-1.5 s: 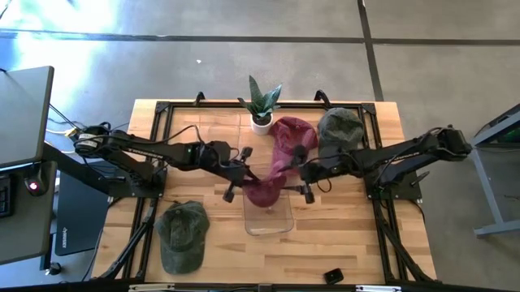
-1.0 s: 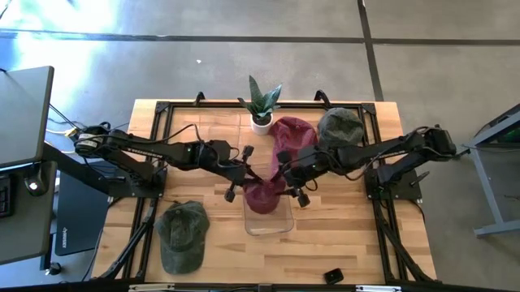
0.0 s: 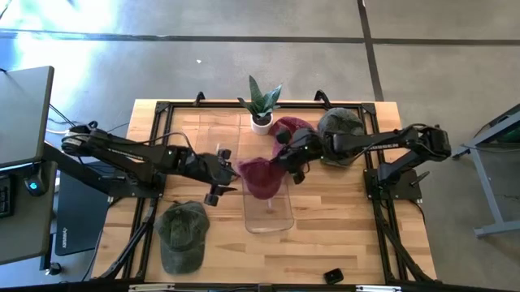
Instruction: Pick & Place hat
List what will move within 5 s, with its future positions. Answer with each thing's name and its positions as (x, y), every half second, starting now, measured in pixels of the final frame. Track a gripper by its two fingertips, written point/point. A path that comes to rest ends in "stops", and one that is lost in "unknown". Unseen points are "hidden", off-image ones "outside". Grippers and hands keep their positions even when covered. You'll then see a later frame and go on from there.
dark green baseball cap: (182, 236) (182, 236) (182, 236) (182, 236) (182, 236) (182, 236) (180, 224) (180, 221) (181, 222) (181, 222) (192, 231)
robot's left gripper: (240, 177)/(237, 189) (231, 185)/(231, 197) (211, 240)/(206, 253) (184, 264)/(182, 272) (203, 279)/(200, 285) (200, 271)/(191, 283) (191, 253)/(184, 263) (184, 250)/(180, 257) (177, 238)/(176, 241) (188, 249)/(188, 249) (213, 271)/(213, 271)
robot's right gripper: (269, 163)/(269, 162) (272, 158)/(274, 145) (268, 228)/(266, 213) (270, 244)/(268, 229) stops

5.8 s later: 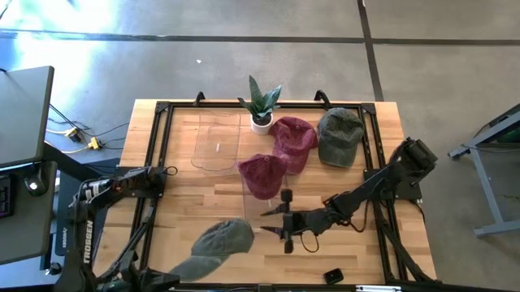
dark green baseball cap: (214, 248) (214, 246) (213, 244) (213, 242) (216, 242) (216, 244) (215, 244) (219, 235) (219, 235) (218, 237) (214, 244)
robot's left gripper: (180, 280)/(180, 280) (208, 264)/(208, 264) (207, 263)/(207, 263) (191, 248)/(191, 248) (189, 247)/(189, 247) (196, 232)/(196, 232) (192, 214)/(192, 214) (207, 253)/(207, 253) (220, 271)/(217, 278) (225, 258)/(225, 270) (196, 282)/(195, 283)
robot's right gripper: (260, 227)/(260, 217) (236, 231)/(236, 229) (243, 227)/(245, 221) (269, 244)/(267, 232) (242, 243)/(241, 240) (235, 242)/(235, 242) (245, 258)/(243, 251) (253, 263)/(250, 251) (259, 267)/(255, 256) (259, 268)/(256, 257) (254, 270)/(250, 258)

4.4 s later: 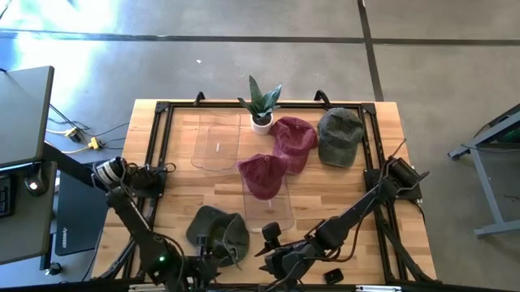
dark green baseball cap: (219, 235) (214, 242) (210, 249) (219, 234) stops
robot's left gripper: (222, 259)/(221, 272) (209, 277)/(208, 279) (197, 268)/(197, 268) (189, 232)/(189, 237) (196, 261)/(195, 264) (210, 244)/(210, 244) (194, 244)/(194, 244) (198, 246)/(198, 246) (196, 239)/(196, 239) (190, 230)/(190, 230) (195, 258)/(195, 258)
robot's right gripper: (259, 268)/(256, 256) (256, 268)/(253, 256) (244, 267)/(239, 255) (239, 268)/(234, 255) (240, 266)/(236, 253) (240, 266)/(235, 253) (239, 268)/(233, 256) (231, 258)/(223, 249) (230, 251)/(229, 251) (236, 261)/(235, 260) (234, 255)/(234, 255)

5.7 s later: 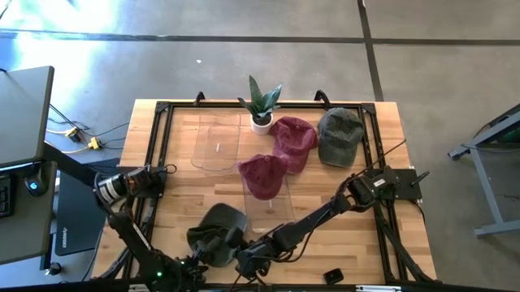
dark green baseball cap: (218, 235) (221, 238) (208, 251) (219, 243) (222, 166) (219, 123) (217, 141) (219, 132) (220, 125) stops
clear plastic tray: (217, 142) (217, 142) (217, 142) (217, 142) (217, 142) (217, 142) (217, 142) (217, 140) (219, 131) stops
robot's left gripper: (214, 256)/(208, 266) (210, 255)/(208, 259) (202, 276)/(201, 276) (205, 246)/(205, 247) (214, 160)/(214, 161) (211, 113)/(211, 114) (217, 130)/(217, 130) (219, 111)/(219, 112) (226, 110)/(225, 114) (210, 96)/(211, 107) (196, 114)/(198, 118)
robot's right gripper: (234, 256)/(233, 255) (236, 261)/(235, 261) (235, 257)/(231, 252) (268, 283)/(261, 275) (269, 273)/(263, 265) (276, 265)/(271, 257) (276, 266)/(272, 257) (274, 253)/(270, 245) (272, 249)/(269, 240) (273, 250)/(270, 241) (283, 245)/(280, 236)

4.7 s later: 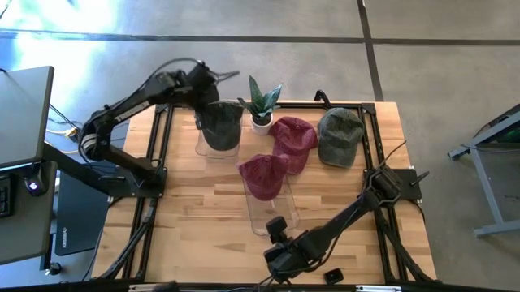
maroon baseball cap: (263, 176) (263, 175) (263, 175) (262, 175) (261, 175) (261, 175) (261, 175) (261, 176) (261, 179) (262, 182) (261, 191)
maroon baseball cap: (292, 144) (292, 144) (292, 144) (292, 144) (292, 144) (292, 144) (292, 144) (292, 145) (290, 148) (288, 150) (270, 169)
clear plastic tray: (270, 203) (270, 202) (270, 201) (267, 201) (261, 201) stops
robot's left gripper: (208, 104)/(210, 113) (203, 113)/(204, 113) (203, 105)/(204, 105) (218, 152)/(218, 153) (225, 196)/(225, 196) (223, 197)/(223, 198) (223, 196)/(223, 197) (223, 196)/(223, 197) (223, 197)/(223, 197) (223, 198)/(223, 199) (212, 193)/(212, 193)
robot's right gripper: (275, 250)/(272, 241) (283, 245)/(281, 237) (280, 240)/(279, 232) (300, 227)/(301, 217) (298, 215)/(298, 213) (298, 214)/(298, 214) (294, 185)/(296, 176) (294, 165)/(297, 158) (303, 156)/(304, 156) (335, 129)/(335, 128) (307, 165)/(307, 164)

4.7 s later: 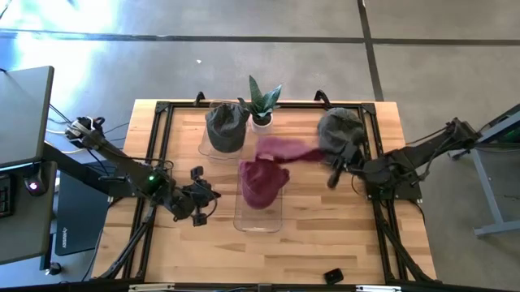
maroon baseball cap: (262, 183) (260, 195) (259, 200) stops
maroon baseball cap: (288, 151) (259, 181) (246, 193) (244, 193) (243, 193) (245, 188) (249, 180) (291, 140) (325, 202) (323, 205) (321, 209)
robot's left gripper: (221, 196)/(221, 196) (207, 196)/(207, 196) (207, 197)/(207, 197) (231, 206)/(231, 206) (228, 182)/(228, 182) (226, 159)/(226, 159) (244, 175)/(244, 175) (241, 197)/(241, 197) (239, 201)/(239, 201) stops
robot's right gripper: (318, 148)/(318, 148) (298, 177)/(298, 176) (279, 180)/(279, 178) (271, 189)/(271, 187) (272, 190)/(272, 189) (274, 194)/(274, 194) (277, 175)/(277, 174) (324, 150)/(325, 149) (366, 186)/(366, 185) (343, 222)/(343, 222) (339, 194)/(339, 193)

